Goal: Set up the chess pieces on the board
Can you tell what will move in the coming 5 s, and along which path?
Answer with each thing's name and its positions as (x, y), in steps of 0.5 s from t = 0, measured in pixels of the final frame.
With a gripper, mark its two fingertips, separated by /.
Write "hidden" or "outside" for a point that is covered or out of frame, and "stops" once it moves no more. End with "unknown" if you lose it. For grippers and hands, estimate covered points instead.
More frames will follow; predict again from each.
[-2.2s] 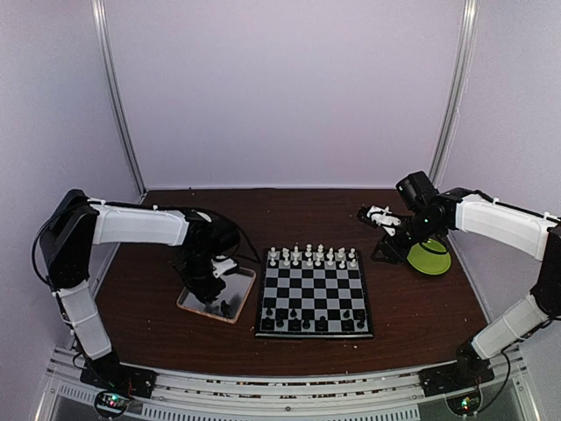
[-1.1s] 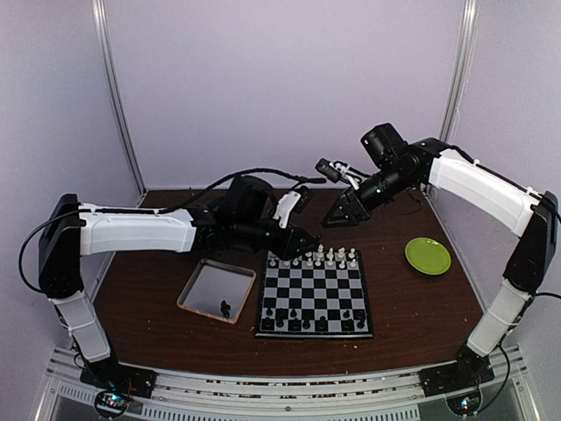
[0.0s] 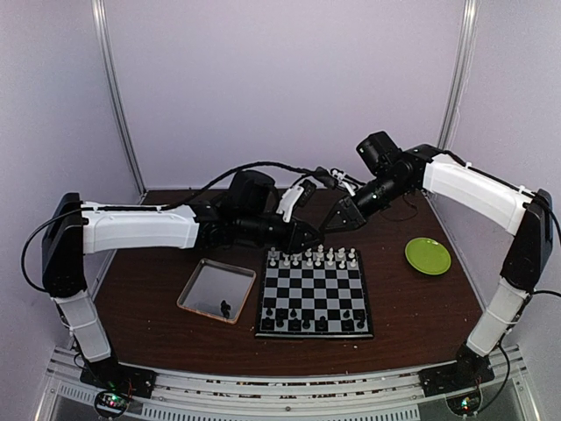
black bishop: (322, 233) (321, 236) (329, 260) (335, 294) (335, 320) stops
left gripper: (321, 240)/(323, 235) (314, 249)/(317, 242) (289, 255)/(294, 246) (268, 254)/(276, 245) (261, 253)/(269, 244) (260, 254)/(267, 245) (257, 256)/(264, 247) (255, 258)/(262, 248) (241, 273)/(248, 266) (218, 298)/(225, 293) (221, 307)/(228, 305)
right gripper: (320, 230)/(323, 234) (319, 233)/(322, 236) (327, 256)/(331, 259) (333, 290)/(338, 292) (332, 315)/(338, 317) (332, 315)/(337, 317) (332, 315)/(339, 317) (332, 316)/(340, 317) (338, 303)/(345, 305) (347, 282)/(354, 285) (350, 278)/(357, 282)

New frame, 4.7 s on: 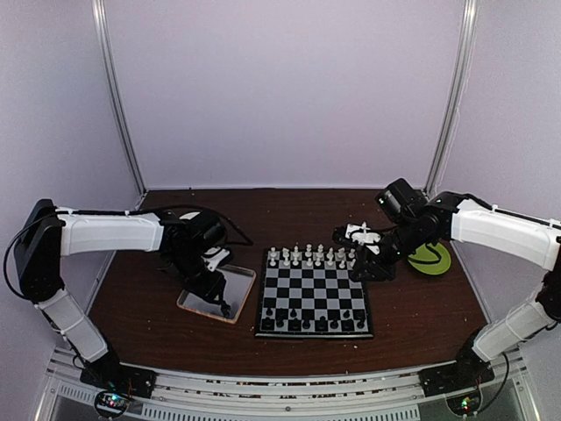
black pawn: (224, 309) (224, 309) (224, 309) (224, 309) (218, 306) (234, 279) (281, 278) (284, 287) stops
left gripper: (217, 304)/(224, 302) (222, 308)/(229, 306) (222, 308)/(228, 306) (222, 309)/(227, 307) (215, 306)/(220, 304) (231, 279)/(237, 276) (278, 278)/(283, 275) (281, 286)/(286, 284) (274, 265)/(285, 259) (219, 218)/(229, 207) (184, 190)/(193, 176)
right gripper: (349, 278)/(356, 282) (350, 278)/(357, 282) (350, 279)/(357, 282) (351, 279)/(358, 282) (351, 280)/(358, 283) (351, 280)/(358, 283) (354, 278)/(361, 282) (356, 277)/(363, 281) (354, 273)/(361, 276) (324, 259)/(333, 263) (296, 262)/(306, 266)

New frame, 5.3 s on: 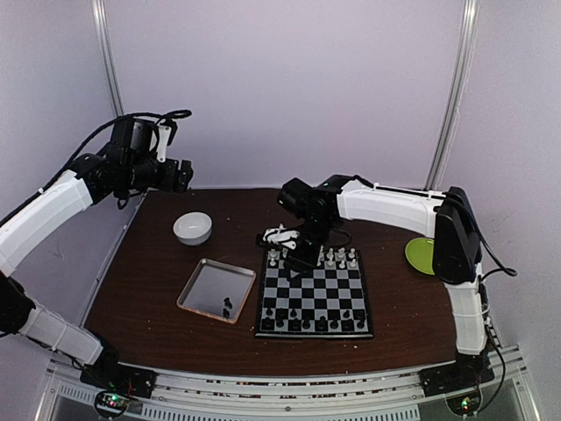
black pawn: (283, 290) (283, 290) (283, 290) (283, 290) (291, 297) (300, 305) (308, 312) stops
left gripper: (182, 189)/(191, 175) (184, 192)/(193, 177) (184, 193)/(193, 178) (185, 194)/(194, 179) (185, 194)/(194, 179) (186, 194)/(194, 180) (186, 195)/(195, 180) (190, 196)/(198, 181) (195, 206)/(205, 194) (215, 281)/(225, 277) (220, 296)/(230, 293)
right gripper: (286, 276)/(295, 280) (281, 287)/(290, 291) (279, 287)/(287, 291) (280, 287)/(286, 290) (288, 294)/(294, 297) (297, 301)/(302, 304) (305, 308)/(310, 311) (303, 309)/(312, 311) (321, 278)/(330, 281) (348, 276)/(355, 280) (352, 276)/(359, 280)

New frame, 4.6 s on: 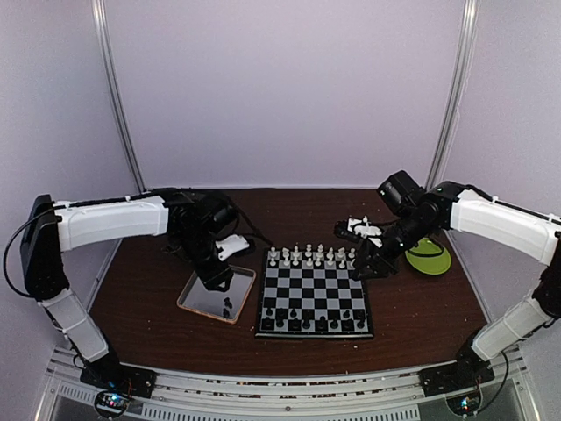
left gripper: (218, 291)/(228, 289) (221, 297)/(230, 294) (223, 303)/(232, 300) (224, 306)/(232, 303) (224, 306)/(232, 303) (224, 307)/(232, 304) (224, 308)/(233, 306) (228, 308)/(235, 305) (228, 308)/(234, 305) (227, 307)/(233, 304) (225, 303)/(231, 301)

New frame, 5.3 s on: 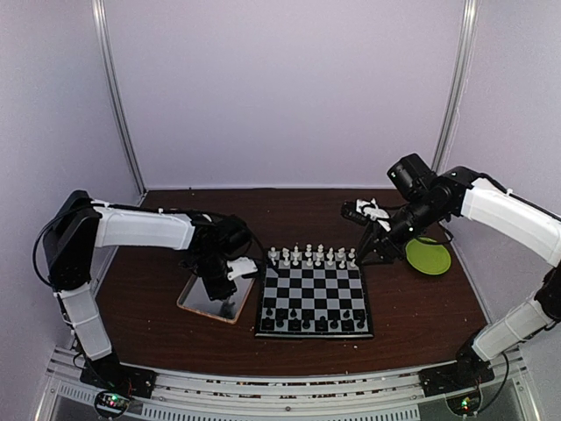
black pawn: (227, 297) (267, 243) (306, 240) (315, 236) (316, 237) (316, 241) (334, 271) (326, 300) (322, 310) stops
left gripper: (224, 299)/(230, 296) (265, 250)/(268, 245) (304, 248)/(306, 242) (312, 244)/(315, 238) (314, 247)/(316, 240) (311, 253)/(316, 245) (277, 269)/(284, 261) (247, 267)/(256, 259) (244, 265)/(252, 256) stops
right gripper: (354, 262)/(361, 266) (350, 227)/(354, 232) (327, 226)/(331, 231) (314, 233)/(317, 238) (315, 234)/(317, 238) (314, 238)/(317, 242) (332, 269)/(337, 271) (323, 297)/(328, 299) (319, 306)/(324, 308) stops

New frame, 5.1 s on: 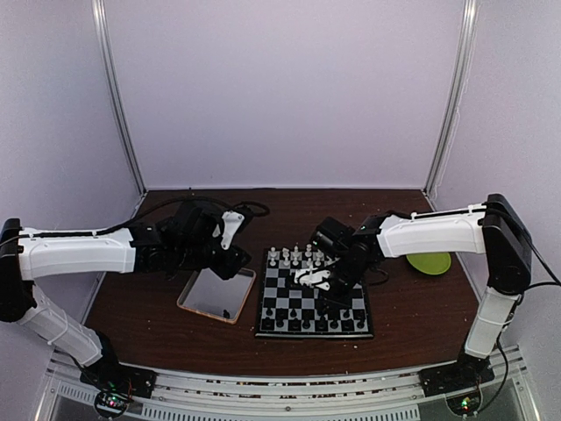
black pawn: (226, 313) (226, 313) (226, 313) (226, 313) (226, 314) (227, 302) (193, 337) hidden hidden hidden hidden
left gripper: (242, 267)/(251, 258) (226, 289)/(235, 281) (221, 316)/(230, 312) (221, 317)/(230, 312) (223, 316)/(229, 312) (224, 302)/(229, 299) (243, 279)/(248, 276) (247, 269)/(253, 265) (218, 290)/(225, 286) (184, 333)/(192, 331) (163, 380)/(171, 379)
right gripper: (317, 309)/(325, 311) (319, 296)/(327, 299) (335, 275)/(343, 278) (338, 275)/(346, 279) stops

